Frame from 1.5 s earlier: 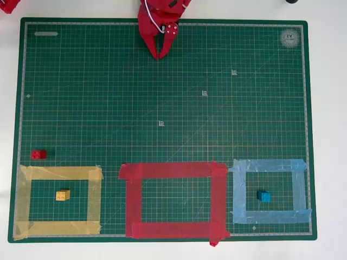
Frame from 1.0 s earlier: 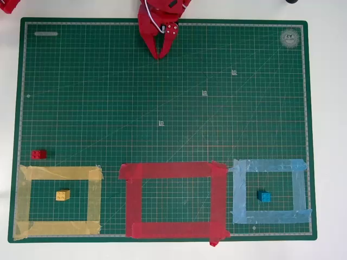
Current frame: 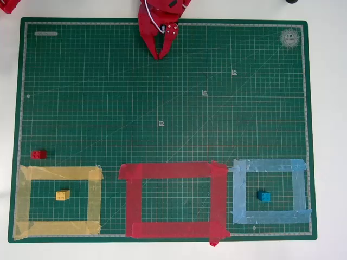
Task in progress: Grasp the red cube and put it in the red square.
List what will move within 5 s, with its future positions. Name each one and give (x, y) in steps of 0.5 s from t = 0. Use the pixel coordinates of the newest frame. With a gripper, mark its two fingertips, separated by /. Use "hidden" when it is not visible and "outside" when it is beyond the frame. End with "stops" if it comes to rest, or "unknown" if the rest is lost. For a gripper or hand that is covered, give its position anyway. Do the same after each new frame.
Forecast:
gripper: (158, 59)/(158, 59) (158, 59)/(158, 59) (155, 56)/(155, 56) (104, 112)/(104, 112) (64, 146)/(64, 146) (40, 140)/(40, 140) (25, 147)/(25, 148) (24, 154)/(20, 164) (24, 152)/(19, 166) (7, 151)/(7, 168) (1, 154)/(9, 169)

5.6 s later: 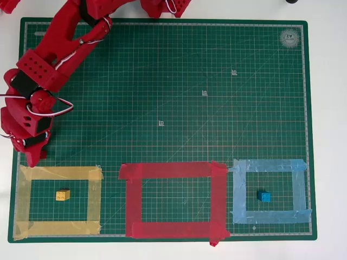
red cube: (38, 154) hidden hidden (38, 154) (38, 154) (38, 154) (37, 154) (34, 154) (34, 158) (68, 172) (156, 173)
gripper: (18, 153)/(29, 166) (25, 159)/(37, 172) (30, 158)/(41, 170) (30, 158)/(41, 170) (29, 154)/(40, 166) (32, 153)/(42, 165) (36, 151)/(46, 163) (36, 151)/(40, 155) (26, 155)/(31, 160) (76, 167)/(83, 171) (166, 176)/(174, 177)

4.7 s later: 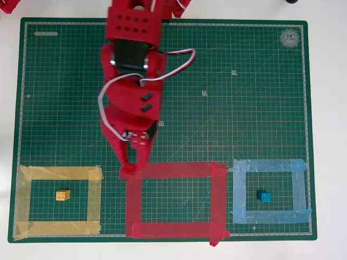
red cube: (128, 169) (175, 176) (179, 187) (175, 186) (171, 185) (167, 184) (161, 190) (158, 193) stops
gripper: (135, 169)/(142, 171) (173, 176)/(180, 177) (177, 186)/(184, 187) (176, 184)/(183, 185) (171, 184)/(178, 184) (163, 184)/(170, 184) (161, 190)/(167, 190) (156, 193)/(163, 193) stops

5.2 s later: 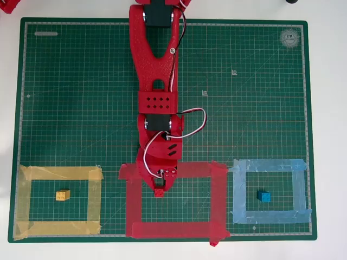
gripper: (156, 190)/(164, 191) (157, 188)/(166, 189) (155, 172)/(165, 173) (151, 105)/(152, 105) (155, 86)/(156, 86) (157, 67)/(158, 67) (158, 59)/(158, 59) stops

